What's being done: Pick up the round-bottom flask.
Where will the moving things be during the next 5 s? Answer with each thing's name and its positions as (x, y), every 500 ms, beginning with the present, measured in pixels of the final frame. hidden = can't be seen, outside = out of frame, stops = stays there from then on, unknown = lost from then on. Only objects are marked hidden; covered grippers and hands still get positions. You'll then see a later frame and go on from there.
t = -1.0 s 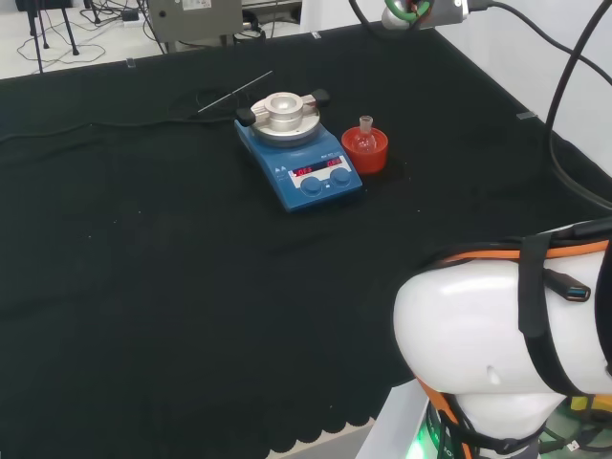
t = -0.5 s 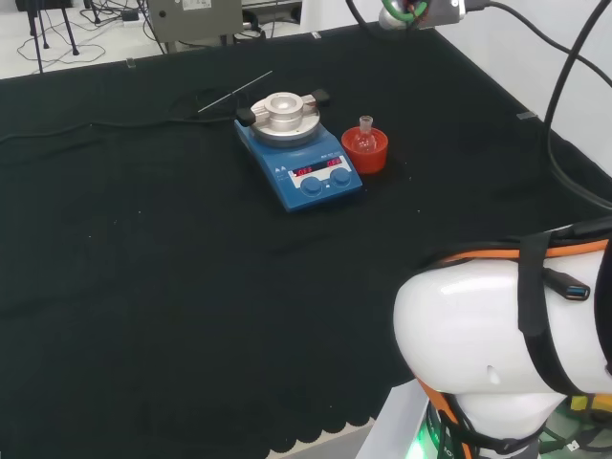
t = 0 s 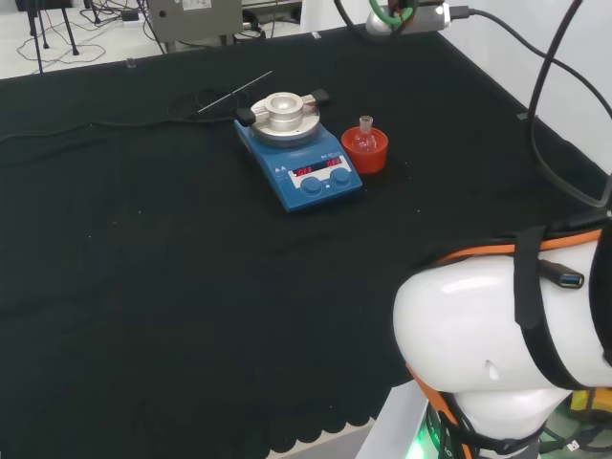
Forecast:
robot's hand: outside outside outside (374, 22) (380, 43) (367, 57) (383, 95) (380, 97) (376, 107) (377, 112) (373, 115)

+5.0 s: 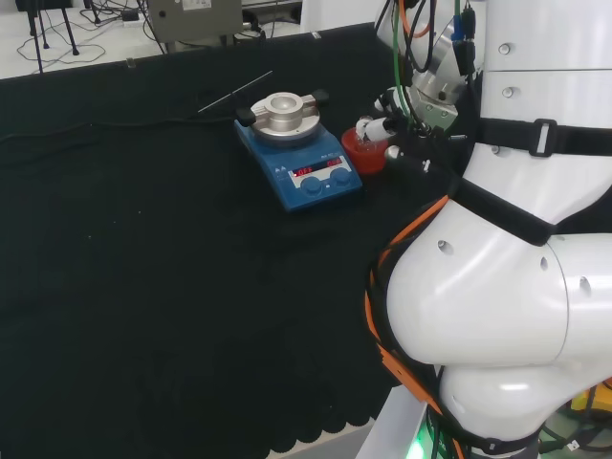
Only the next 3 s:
robot's hand: (373, 115) (368, 115) (366, 117) (362, 123) stops

